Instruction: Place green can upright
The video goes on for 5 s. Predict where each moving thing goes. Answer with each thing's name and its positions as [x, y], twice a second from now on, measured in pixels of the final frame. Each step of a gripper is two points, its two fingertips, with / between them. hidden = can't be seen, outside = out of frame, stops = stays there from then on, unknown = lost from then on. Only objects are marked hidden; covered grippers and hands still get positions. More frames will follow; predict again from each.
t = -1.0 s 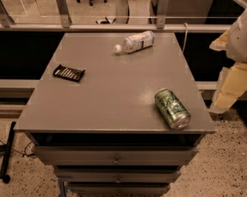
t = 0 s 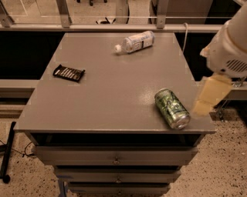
green can: [172, 109] [172, 109] [172, 109] [173, 108] [174, 108] [173, 103] [164, 89] [155, 74] [150, 69] [156, 72] [161, 75]
robot gripper: [195, 115]/[202, 53] [164, 120]/[180, 69] [152, 117]/[175, 75] [149, 111]/[175, 81] [158, 105]/[173, 91] [157, 99]/[171, 87] [149, 85]/[161, 74] [141, 70]/[152, 61] [138, 64]/[148, 55] [147, 68]/[155, 57] [155, 73]/[162, 59]

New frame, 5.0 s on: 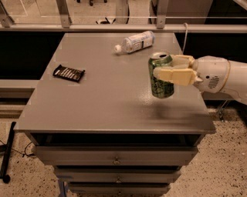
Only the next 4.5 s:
green can: [161, 75] [161, 74] [159, 73] [160, 75] [166, 80] [168, 83] [169, 87] stops
robot gripper: [155, 73]/[162, 59] [155, 72]/[162, 58] [154, 74]/[161, 57] [155, 78]/[162, 59] [161, 83]/[169, 63] [164, 85]/[172, 66] [166, 89]/[174, 71] [170, 94]/[177, 71] [179, 109]/[182, 64] [204, 94]/[202, 43]

